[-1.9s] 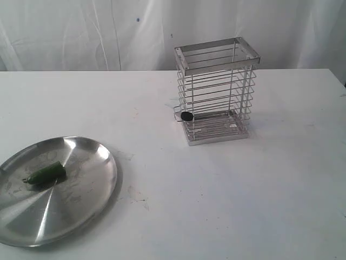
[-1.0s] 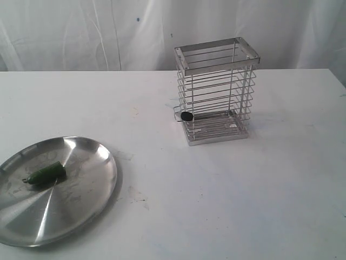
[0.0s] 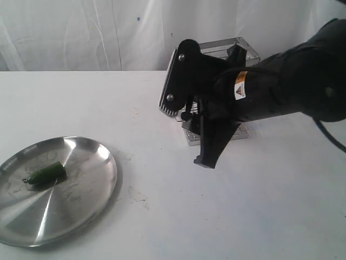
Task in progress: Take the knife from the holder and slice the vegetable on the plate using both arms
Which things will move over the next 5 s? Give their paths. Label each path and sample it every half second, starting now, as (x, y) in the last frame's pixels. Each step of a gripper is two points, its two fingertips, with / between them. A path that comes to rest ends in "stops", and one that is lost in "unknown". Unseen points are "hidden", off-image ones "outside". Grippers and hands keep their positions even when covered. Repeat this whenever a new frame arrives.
black-handled knife: (185, 113) hidden hidden (185, 112) (193, 92) (197, 75) (177, 86) (136, 120) (125, 152) (97, 174) (81, 190)
wire knife holder: (215, 91) (215, 91) (214, 91) (214, 90) (218, 88) (221, 87) stops
right gripper: (184, 126)/(187, 108) (174, 134)/(182, 114) (176, 135)/(184, 115) (183, 126)/(186, 114) (194, 97)/(195, 90) (197, 81)/(197, 72) (178, 94)/(177, 83) (137, 131)/(136, 117) (126, 164)/(129, 152) (103, 183)/(107, 174) (86, 199)/(93, 191)

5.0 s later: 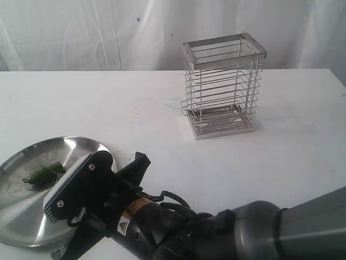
black-handled knife: (81, 190) (85, 183) (86, 181) (85, 182) (82, 180) (80, 182) (71, 185) (77, 179) (62, 192) (68, 190) (70, 188)
green cucumber piece: (46, 174) (46, 174) (46, 174) (46, 174) (46, 174) (46, 173) (44, 173) (37, 177) stops
right gripper: (86, 199)/(93, 191) (89, 191)/(96, 184) (90, 189)/(96, 182) (89, 190)/(95, 183) (83, 187)/(90, 180) (82, 190)/(89, 183) (75, 195)/(82, 189) (79, 189)/(87, 183) (65, 202)/(73, 197) (71, 201)/(79, 196) (73, 200)/(81, 194)

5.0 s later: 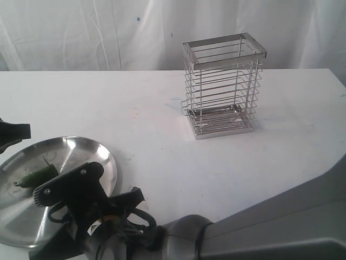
black-handled knife: (70, 188) (67, 190) (64, 192) (62, 194) (63, 194) (63, 194) (63, 195) (55, 199) (52, 200) (44, 199) hidden
round steel plate: (53, 191) (53, 191) (49, 193) (48, 194) stops
green cucumber piece: (38, 177) (38, 178) (34, 181) (33, 182) (32, 183) (32, 183) (32, 183) (24, 187) (19, 189) (9, 194) (7, 195)
left gripper: (2, 151)/(0, 147) (15, 155)/(6, 153) (39, 151)/(21, 149) (43, 157)/(23, 154) (42, 161)/(22, 159) (42, 158)/(21, 156) (41, 153)/(21, 152) (40, 161)/(18, 159) (24, 165)/(5, 162) (17, 171)/(1, 168) (23, 183)/(2, 181)
right gripper: (73, 200)/(81, 194) (70, 202)/(78, 197) (68, 204)/(76, 199) (66, 206)/(74, 200) (67, 206)/(75, 200) (67, 206)/(75, 201) (67, 206)/(75, 201) (60, 210)/(68, 204) (56, 211)/(64, 206) (48, 209)/(56, 203) (46, 206)/(54, 200)

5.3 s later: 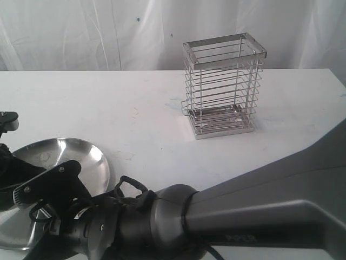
round steel plate: (45, 193) (47, 193) (40, 197) (34, 199) (29, 205) (49, 201) (53, 202) (58, 204) (62, 205) stops
green cucumber piece: (5, 196) (6, 196) (3, 199) (2, 192) hidden (7, 210) (11, 216) (16, 221) (19, 226) stops
left gripper: (26, 191)/(3, 190) (28, 190)/(4, 188) (23, 186)/(2, 185) (13, 147)/(0, 146) (4, 142)/(0, 141) (5, 145)/(0, 143) (7, 157)/(0, 156) (9, 170)/(0, 168) (11, 182)/(0, 180) (15, 191)/(0, 189) (16, 196)/(0, 195)
right gripper: (45, 205)/(53, 198) (47, 206)/(55, 199) (43, 206)/(51, 199) (34, 206)/(40, 198) (34, 218)/(41, 210) (61, 219)/(66, 211) (68, 223)/(72, 215) (75, 227)/(78, 220) (80, 230)/(83, 223) stops

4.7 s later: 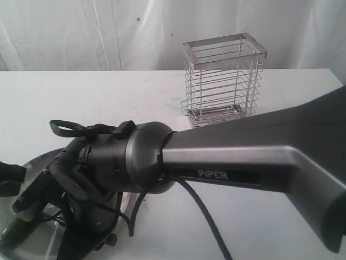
black-handled knife: (76, 225) (76, 225) (76, 225) (76, 225) (76, 225) (77, 224) (77, 224) (77, 225) (82, 228) (87, 230) (88, 230)
left gripper: (17, 194)/(0, 192) (15, 198)/(0, 196) (14, 206)/(0, 204) (15, 201)/(0, 199) (19, 200)/(1, 198) (23, 209)/(3, 210) (21, 221)/(3, 223) (23, 225)/(5, 223) (25, 226)/(8, 221) (27, 228)/(10, 219) (28, 229)/(12, 218)
right gripper: (80, 230)/(83, 223) (80, 230)/(83, 223) (80, 230)/(83, 223) (80, 230)/(83, 223) (80, 230)/(84, 223) (81, 230)/(84, 223) (81, 230)/(84, 223) (82, 230)/(85, 223) (87, 233)/(90, 226) (93, 237)/(96, 229) (95, 236)/(98, 228)

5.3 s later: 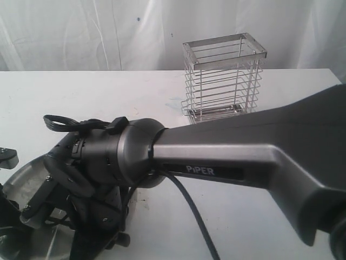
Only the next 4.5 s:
black-handled knife: (86, 227) (86, 226) (91, 225) (86, 221) (96, 222) (89, 216) (95, 214) (97, 214) (91, 223) (86, 238)
green cucumber piece: (18, 221) (17, 221) (18, 221) (18, 220) (21, 218) (21, 217) (23, 215) (24, 209) (22, 210) (20, 216)
left gripper: (28, 229)/(12, 218) (27, 229)/(11, 218) (28, 227)/(12, 217) (29, 225)/(13, 214) (30, 223)/(14, 213) (30, 223)/(15, 212) (31, 220)/(16, 210) (29, 214)/(17, 204) (28, 216)/(16, 205) (26, 222)/(13, 211)
right gripper: (93, 233)/(96, 225) (93, 232)/(96, 224) (99, 231)/(101, 223) (95, 227)/(97, 219) (105, 228)/(107, 220) (99, 222)/(100, 213) (105, 219)/(107, 211) (105, 220)/(107, 212) (99, 230)/(102, 222) (93, 245)/(97, 237)

